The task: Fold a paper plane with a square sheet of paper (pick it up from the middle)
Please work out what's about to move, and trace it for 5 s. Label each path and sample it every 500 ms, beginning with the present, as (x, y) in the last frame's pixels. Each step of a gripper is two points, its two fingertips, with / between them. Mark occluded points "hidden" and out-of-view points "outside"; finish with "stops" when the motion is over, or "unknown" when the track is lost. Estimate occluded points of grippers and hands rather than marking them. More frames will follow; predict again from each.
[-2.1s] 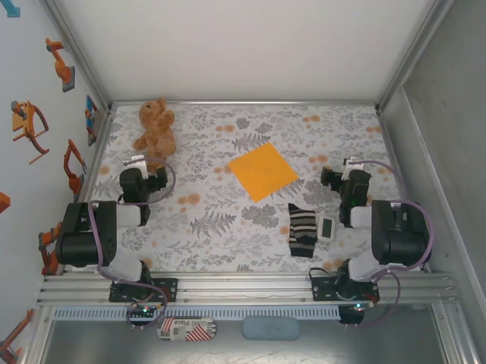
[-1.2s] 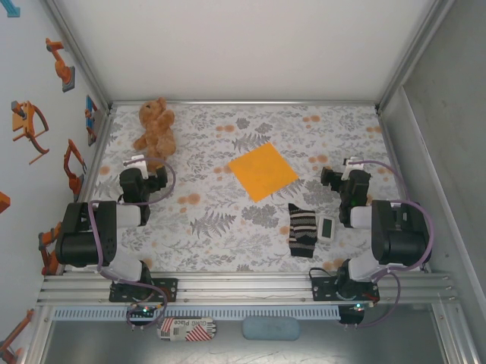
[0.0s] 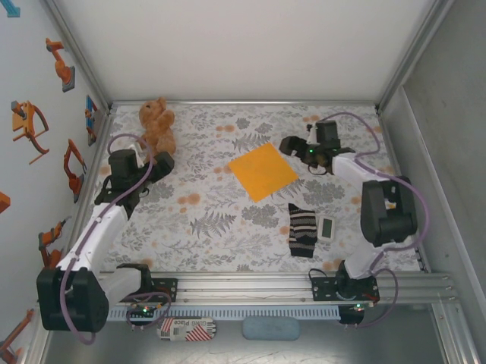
orange square paper sheet: (263, 171) (263, 171) (258, 182) (248, 192) (244, 195) (243, 195) (241, 195) (241, 195) (241, 195) (241, 195) (239, 190)
robot's left gripper: (147, 170)/(168, 159) (164, 174)/(182, 162) (175, 174)/(193, 162) (197, 186)/(216, 173) (222, 188)/(235, 179) (220, 187)/(236, 178) (218, 184)/(236, 174) (216, 191)/(234, 182) stops
robot's right gripper: (282, 146)/(300, 155) (263, 152)/(280, 160) (264, 162)/(281, 172) (249, 178)/(265, 191) (250, 175)/(261, 180) (253, 178)/(263, 183) (257, 175)/(266, 180) (258, 182)/(264, 185) (258, 187)/(266, 191) (258, 188)/(266, 191) (251, 184)/(258, 188)

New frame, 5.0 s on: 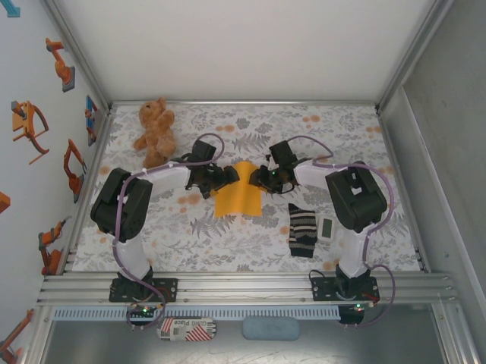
orange square paper sheet: (239, 190) (235, 188) (233, 188) (232, 188) (231, 181) (229, 161) (229, 156) (229, 155) (235, 154) (252, 152) (238, 172)
robot's left gripper: (219, 191)/(237, 182) (218, 190)/(236, 180) (216, 190)/(235, 180) (218, 191)/(230, 185) (218, 184)/(224, 181) (223, 159)/(226, 157) (223, 143)/(224, 139) (218, 150)/(220, 146) (223, 166)/(230, 156) (203, 179)/(215, 164) (196, 183)/(209, 169)
robot's right gripper: (250, 183)/(258, 187) (243, 182)/(249, 185) (241, 181)/(246, 185) (239, 180)/(244, 184) (243, 179)/(249, 183) (239, 153)/(247, 164) (237, 137)/(239, 149) (237, 145)/(238, 149) (245, 154)/(245, 154) (257, 144)/(257, 144) (231, 167)/(231, 167)

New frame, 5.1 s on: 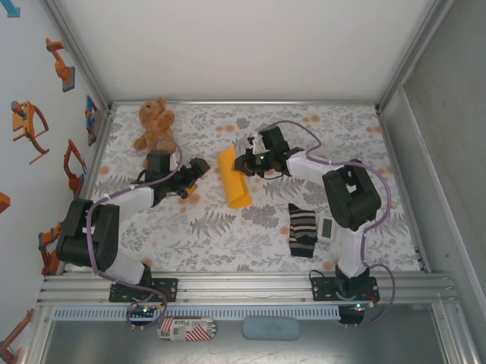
robot's left gripper: (197, 184)/(210, 170) (215, 184)/(228, 172) (221, 188)/(232, 180) (221, 187)/(231, 180) (221, 187)/(230, 182) (221, 188)/(230, 183) stops
robot's right gripper: (232, 168)/(232, 168) (239, 174)/(239, 175) (239, 174)/(239, 174) (239, 174)/(239, 174) (240, 172)/(245, 175) (255, 166)/(264, 171) (257, 168)/(269, 172) (257, 170)/(267, 174) (256, 172)/(265, 176) stops

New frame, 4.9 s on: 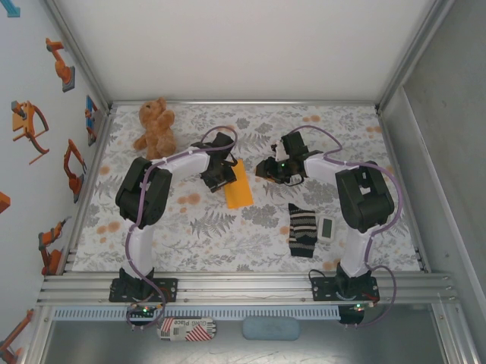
robot's left gripper: (221, 190)/(231, 186) (221, 191)/(231, 186) (221, 191)/(231, 186) (221, 191)/(231, 186) (220, 190)/(231, 185) (208, 180)/(222, 172) (239, 179)/(243, 176) (238, 183)/(240, 182) (235, 188)/(235, 188) (226, 189)/(226, 189) (227, 178)/(227, 178)
robot's right gripper: (256, 174)/(263, 177) (254, 176)/(261, 179) (244, 181)/(244, 181) (241, 183)/(241, 183) (242, 185)/(242, 185) stops

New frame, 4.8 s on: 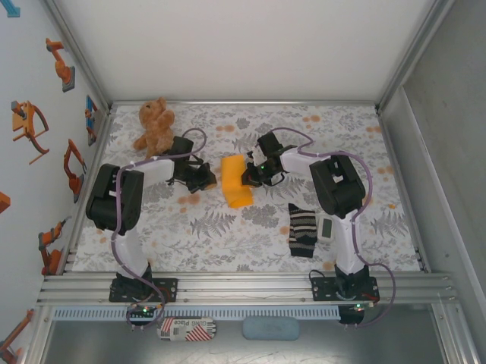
robot's left gripper: (217, 184)/(217, 184) (232, 183)/(232, 183) (212, 176)/(212, 176) (232, 175)/(232, 175) (210, 165)/(210, 165) (233, 166)/(233, 166) (219, 161)/(219, 161) (233, 164)/(233, 164) (235, 186)/(235, 186) (227, 193)/(227, 192) (235, 190)/(235, 190)

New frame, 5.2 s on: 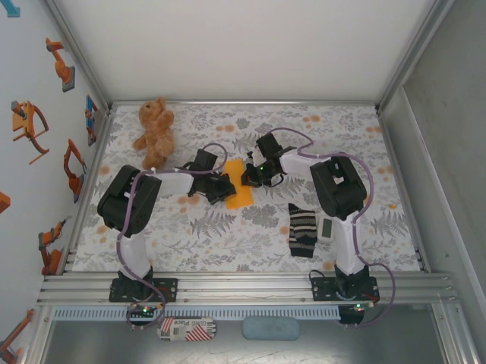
orange square paper sheet: (235, 184) (235, 184) (235, 184) (235, 184) (235, 184) (238, 184) (246, 184) (248, 184) (247, 184) (243, 183) (241, 183)
robot's left gripper: (236, 195)/(236, 195) (226, 208)/(226, 208) (233, 182)/(233, 182) (223, 197)/(223, 197) (238, 198)/(238, 198) (222, 212)/(222, 212) (228, 188)/(230, 187) (239, 177)/(242, 174) (236, 179)/(239, 176) (229, 180)/(233, 178) (229, 180)/(232, 177)
robot's right gripper: (244, 188)/(244, 188) (244, 188)/(244, 188) (244, 188)/(244, 188) (244, 188)/(245, 188) (244, 188)/(245, 188) (245, 187)/(246, 187) (254, 186)/(254, 186) (269, 177)/(274, 181) (266, 182)/(275, 188) (261, 189)/(268, 194) (250, 199)/(258, 204)

